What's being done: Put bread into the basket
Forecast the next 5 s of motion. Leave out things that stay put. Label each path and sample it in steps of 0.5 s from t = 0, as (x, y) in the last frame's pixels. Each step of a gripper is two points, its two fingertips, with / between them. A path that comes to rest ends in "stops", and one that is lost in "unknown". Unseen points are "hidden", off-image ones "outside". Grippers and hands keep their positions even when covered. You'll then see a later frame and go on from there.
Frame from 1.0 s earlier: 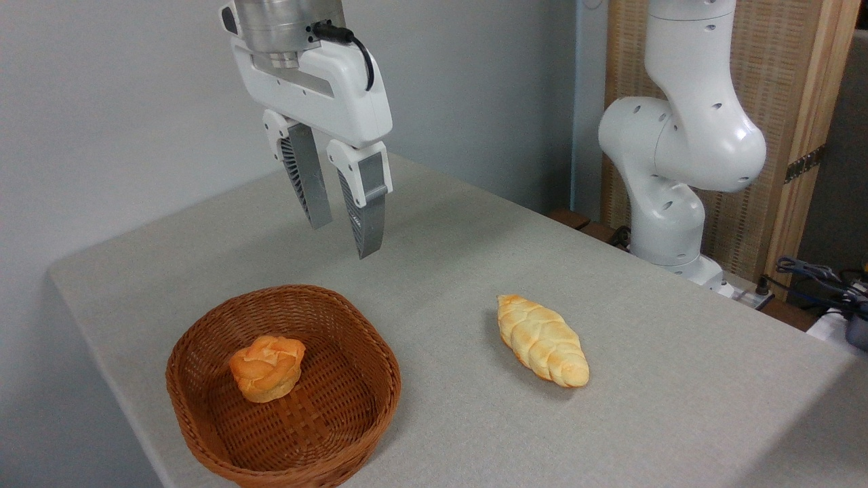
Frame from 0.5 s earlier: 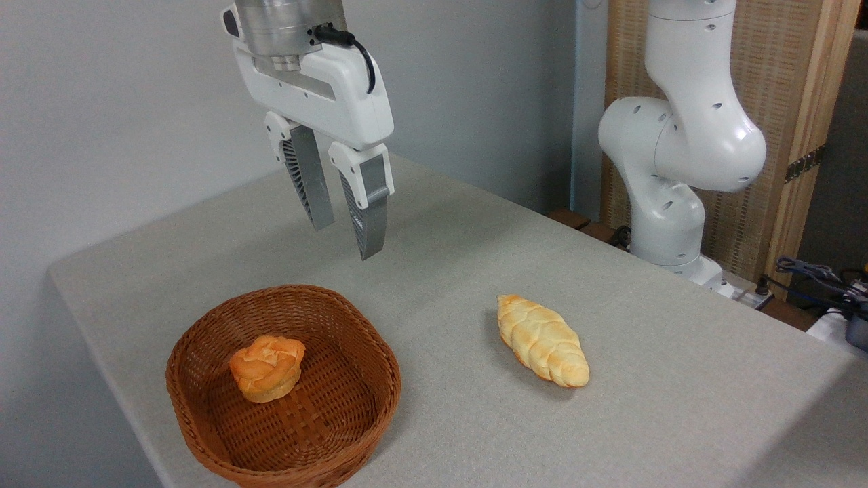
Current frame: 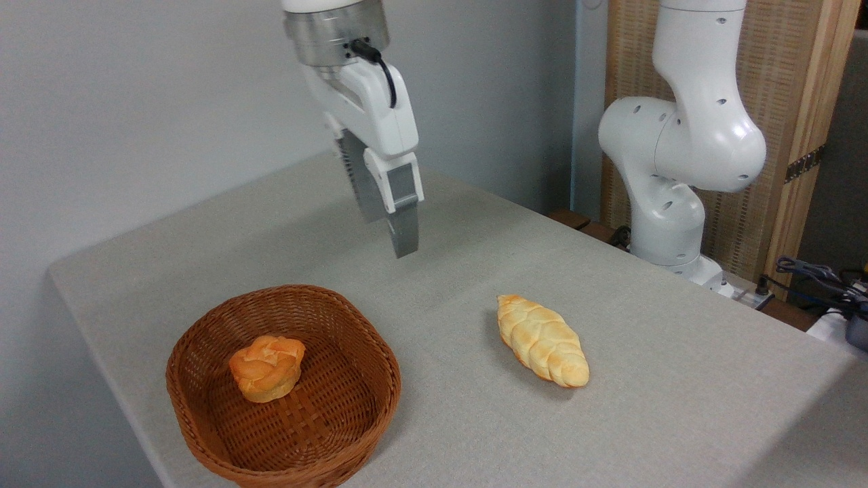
long braided bread: (542, 340) (542, 340) (542, 340) (542, 340) (545, 341) (543, 341) (542, 341) (542, 341) (541, 341) (516, 324) (422, 296)
robot gripper: (406, 253)/(376, 218) (464, 290)/(470, 250) (502, 320)/(533, 278) (517, 343)/(555, 301) (524, 350)/(564, 309) (522, 353)/(563, 314) (524, 353)/(562, 317) (527, 352)/(560, 321) (531, 350)/(558, 323) (507, 330)/(531, 304) (417, 301)/(434, 275)

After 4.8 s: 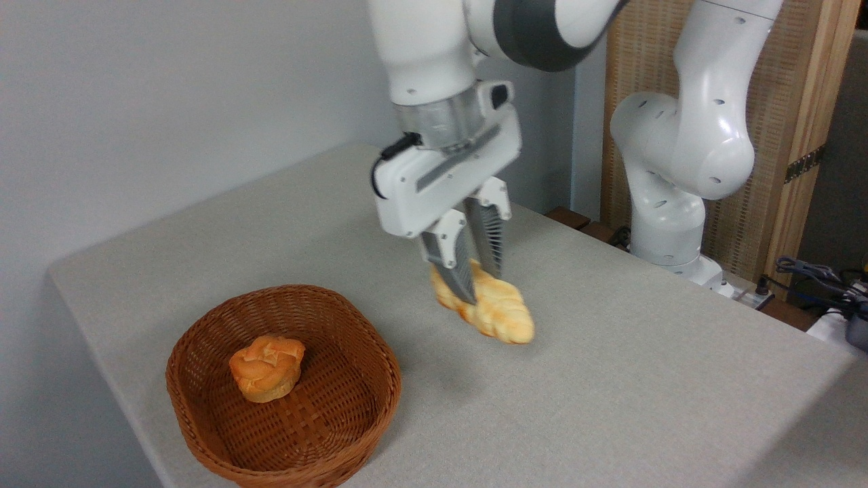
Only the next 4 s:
long braided bread: (480, 301) (335, 289) (279, 301) (222, 313) (244, 365) stops
robot gripper: (471, 304)/(494, 279) (336, 298)/(345, 270) (292, 312)/(285, 276) (248, 327)/(226, 282) (275, 305)/(240, 256) (327, 268)/(286, 230) (358, 253)/(314, 222) (368, 255)/(321, 225) (377, 258)/(328, 229)

